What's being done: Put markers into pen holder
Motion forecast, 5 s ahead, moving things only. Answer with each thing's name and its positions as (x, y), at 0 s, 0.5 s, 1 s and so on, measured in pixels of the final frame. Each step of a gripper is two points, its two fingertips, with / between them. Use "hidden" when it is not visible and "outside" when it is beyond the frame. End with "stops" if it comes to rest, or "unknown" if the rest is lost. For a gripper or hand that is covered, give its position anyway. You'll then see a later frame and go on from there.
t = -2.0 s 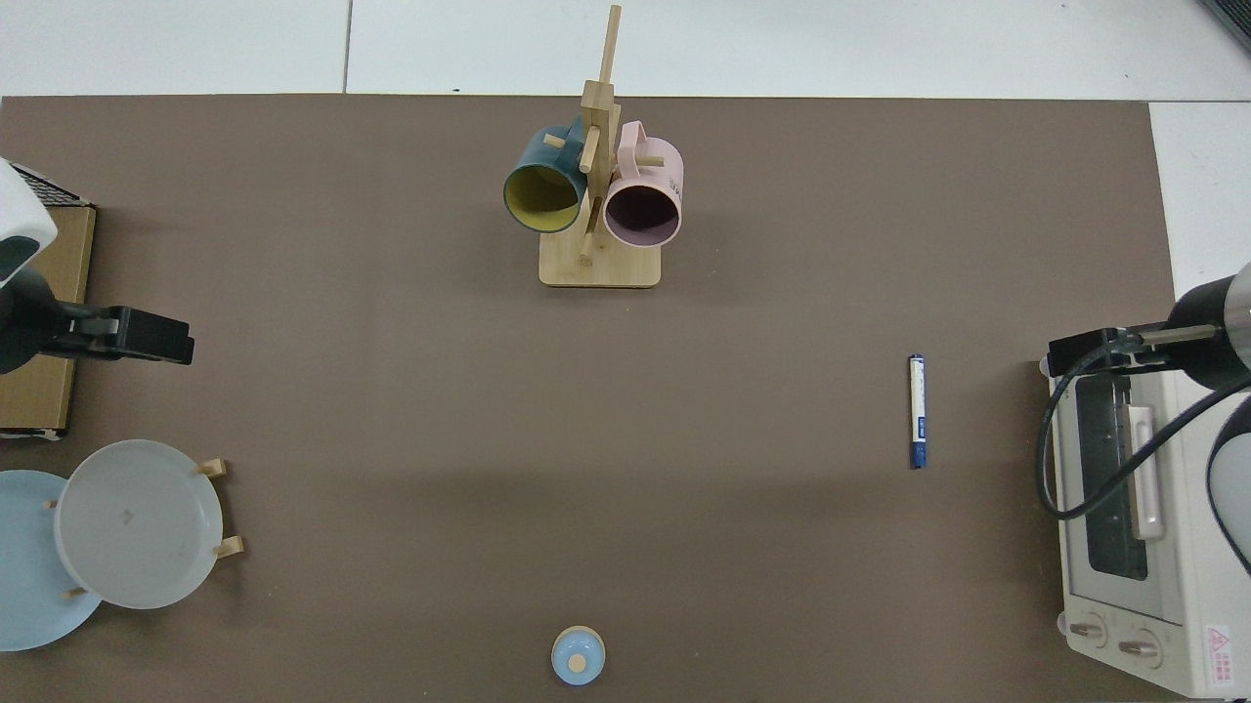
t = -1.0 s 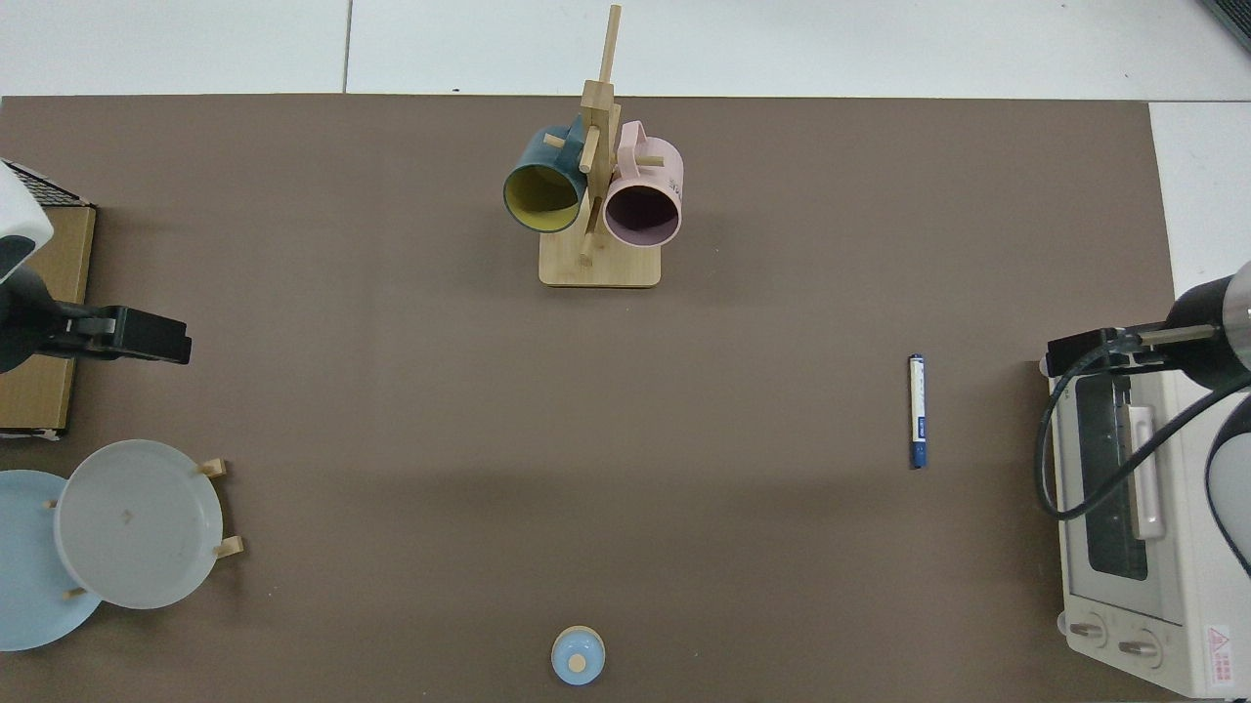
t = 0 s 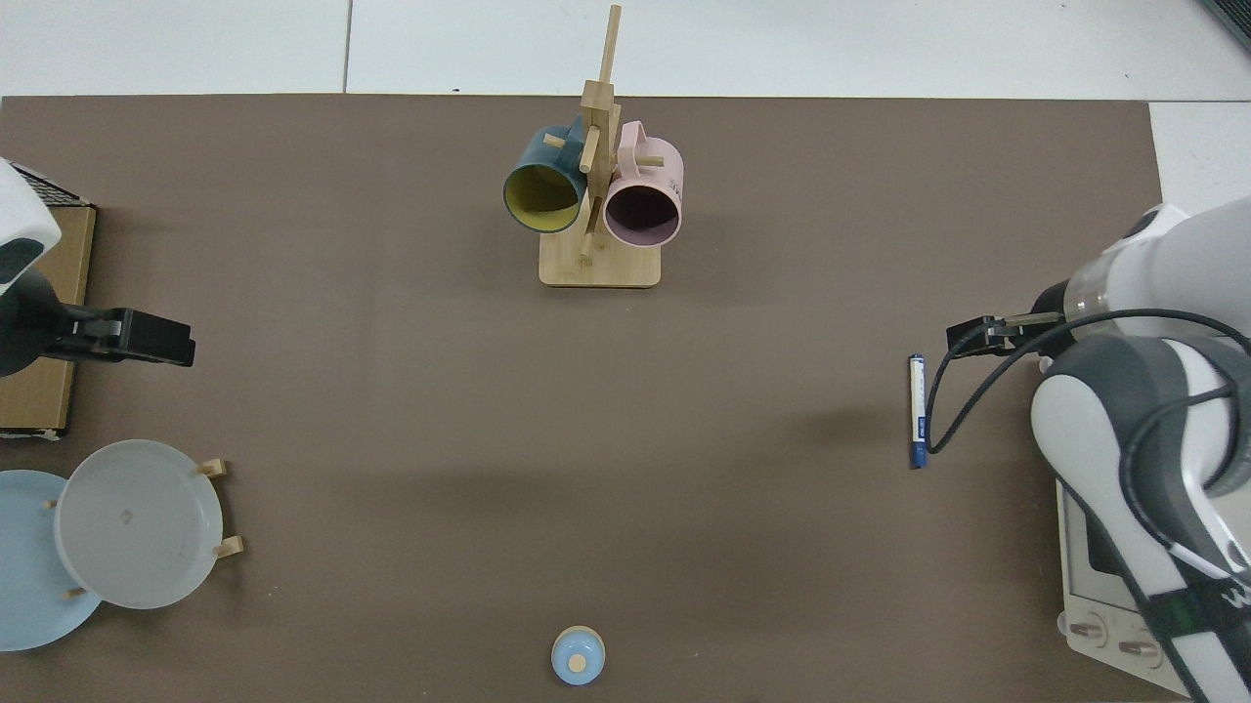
white marker with blue cap: (917, 410) (917, 410) (917, 410) (917, 410) (918, 410) (875, 412) (743, 391) (601, 347) (523, 326) (497, 341) (502, 350)
left gripper: (194, 357)/(192, 340) (212, 369)/(212, 351) (188, 385)/(188, 367) (162, 407)/(165, 389) (158, 428)/(165, 409) (187, 447)/(199, 424) (256, 465)/(256, 403) (332, 455)/(315, 341) (394, 415)/(394, 309) (412, 372)/(414, 268) (469, 378)/(473, 314)
right gripper: (948, 336)/(952, 351) (907, 368)/(933, 372) (905, 369)/(932, 373) (907, 367)/(932, 371) (911, 367)/(929, 371) (879, 372)/(890, 379) (767, 365)/(774, 377) (639, 337)/(640, 352) (567, 325)/(565, 341) (544, 338)/(542, 354) (545, 344)/(545, 360)

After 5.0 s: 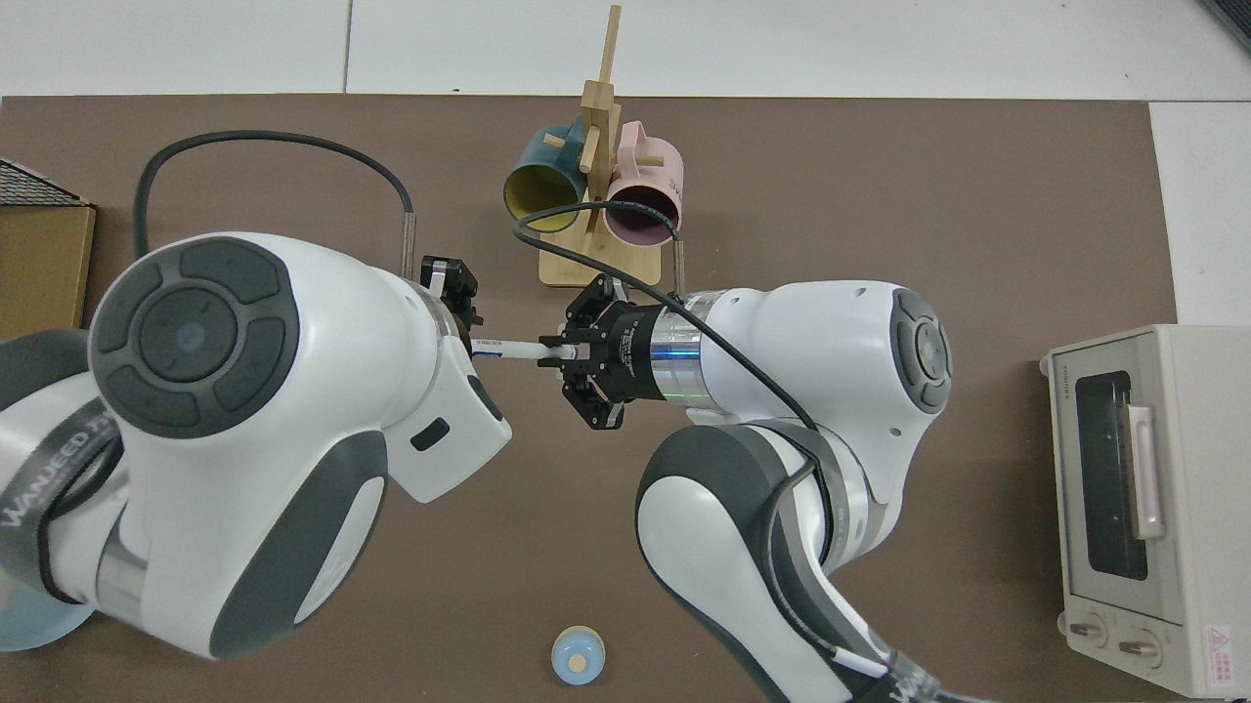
white marker with blue cap: (502, 350) (495, 359) (450, 362) (339, 351) (189, 342) (51, 347) hidden hidden hidden hidden hidden
left gripper: (469, 379)/(473, 312) (469, 363)/(469, 348) (419, 367)/(419, 352) (294, 359)/(294, 344) (135, 351)/(135, 335) outside outside outside outside outside outside
right gripper: (545, 344)/(545, 359) (539, 352)/(539, 370) (583, 324)/(587, 401) (684, 308)/(695, 361) (778, 306)/(784, 326) (905, 317)/(906, 333) (1036, 346)/(1038, 362) (1036, 348)/(1038, 364) (1041, 350)/(1042, 366) (1049, 353)/(1051, 369) (1057, 353)/(1059, 369)

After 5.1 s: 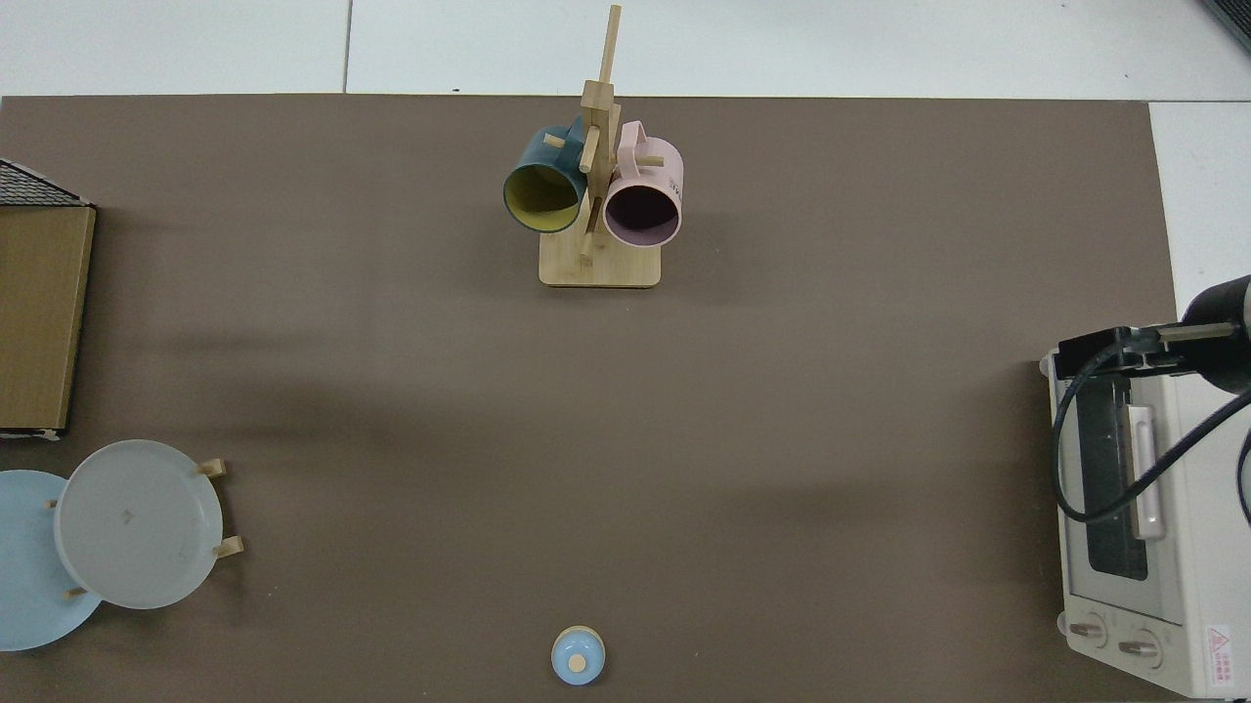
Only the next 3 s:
left gripper: outside outside (111, 355)/(123, 342) (179, 327)/(182, 310) (163, 333)/(163, 316) (145, 355)/(145, 338) (152, 353)/(150, 336)

